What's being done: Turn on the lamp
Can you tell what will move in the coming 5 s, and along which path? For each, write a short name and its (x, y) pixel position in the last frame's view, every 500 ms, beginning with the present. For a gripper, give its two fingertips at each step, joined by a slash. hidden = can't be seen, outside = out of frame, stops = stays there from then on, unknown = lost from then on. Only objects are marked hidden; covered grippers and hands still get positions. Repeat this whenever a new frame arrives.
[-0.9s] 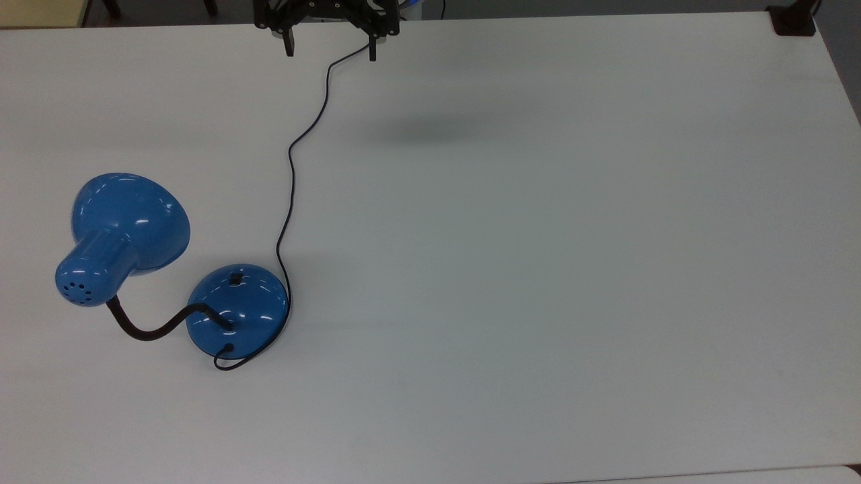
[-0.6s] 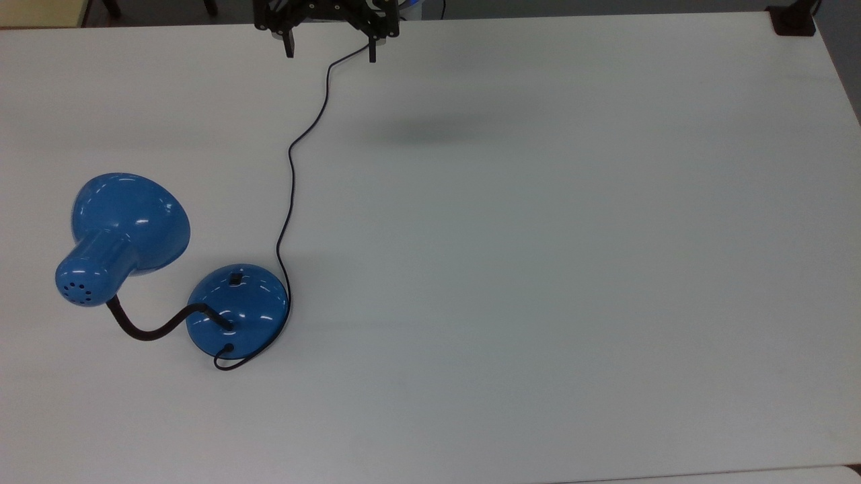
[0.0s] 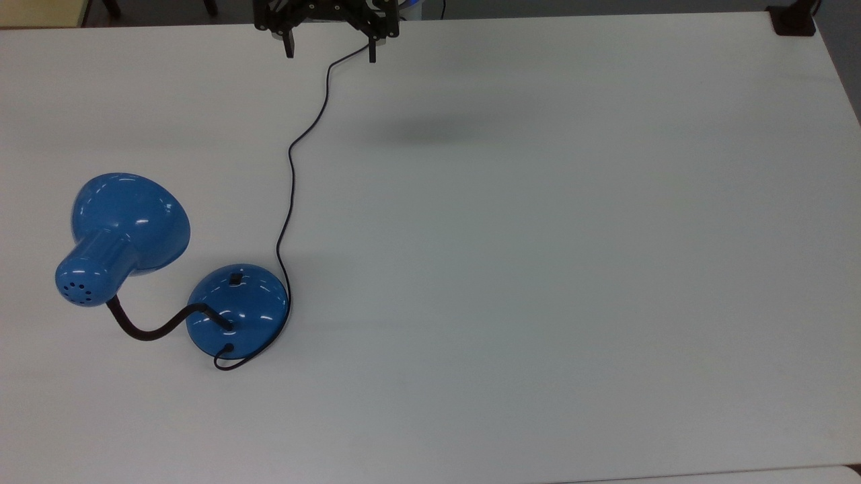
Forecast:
gripper: (294, 51)/(369, 55) (293, 51)/(367, 55) (292, 51)/(366, 55) (292, 51)/(366, 55) (292, 51)/(366, 55) (292, 51)/(366, 55) (292, 52)/(366, 56) (315, 61)/(342, 61) (291, 83)/(292, 83) (229, 137)/(230, 137) (225, 210)/(226, 210)

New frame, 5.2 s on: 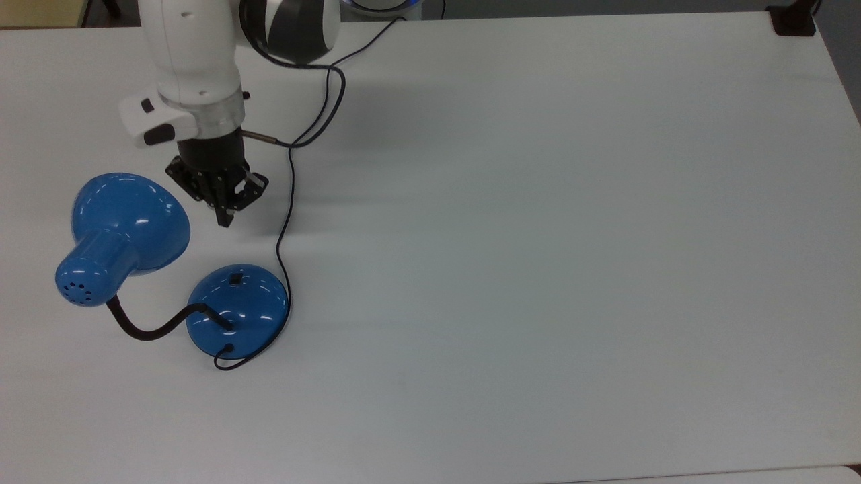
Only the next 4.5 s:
gripper: (227, 223)/(227, 223) (223, 253)/(223, 253) (222, 260)/(222, 260) (229, 272)/(229, 272) (232, 280)/(232, 280) (229, 287)/(230, 287) (238, 283)/(239, 283) (322, 193)/(322, 193) (334, 128)/(342, 128) (297, 79)/(365, 85)

